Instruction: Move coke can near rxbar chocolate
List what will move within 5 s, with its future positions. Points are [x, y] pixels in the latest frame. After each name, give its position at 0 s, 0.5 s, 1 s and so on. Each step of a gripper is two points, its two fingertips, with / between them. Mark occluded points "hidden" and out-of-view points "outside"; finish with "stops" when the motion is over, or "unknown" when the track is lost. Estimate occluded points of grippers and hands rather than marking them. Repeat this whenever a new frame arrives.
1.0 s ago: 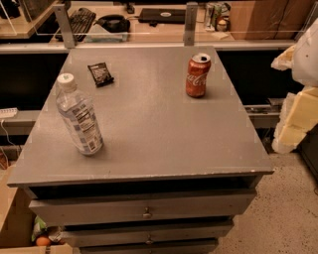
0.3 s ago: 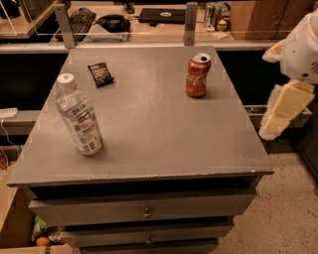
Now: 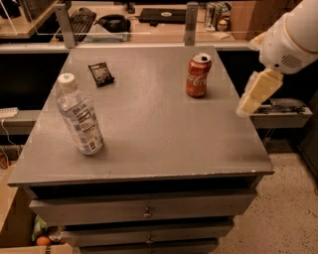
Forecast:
red coke can: [198, 75] [198, 75] [198, 75] [198, 75] [197, 74] [194, 69] [192, 61] [177, 66] [162, 72] [136, 72] [124, 70]
robot gripper with yellow fingers: [241, 113]/[250, 46] [219, 97]/[223, 38] [203, 91]/[208, 43] [191, 89]/[199, 54] [185, 82]/[192, 63] [183, 76]/[188, 57] [181, 67]/[186, 50] [168, 73]/[172, 55] [156, 78]/[157, 60] [130, 78]/[132, 60] [116, 76]/[119, 59]

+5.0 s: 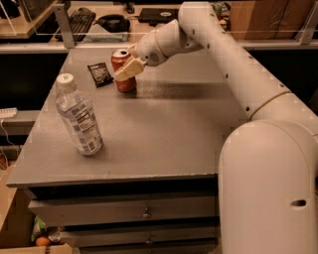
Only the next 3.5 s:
red coke can: [124, 70] [121, 65] [121, 61] [122, 58] [126, 59] stops
robot gripper with yellow fingers: [116, 76]/[119, 59] [114, 71]/[117, 54] [114, 66]/[117, 49] [115, 62]/[118, 47] [117, 62]/[121, 46] [121, 71]/[126, 37] [139, 66]/[145, 25] [156, 60]/[161, 14]

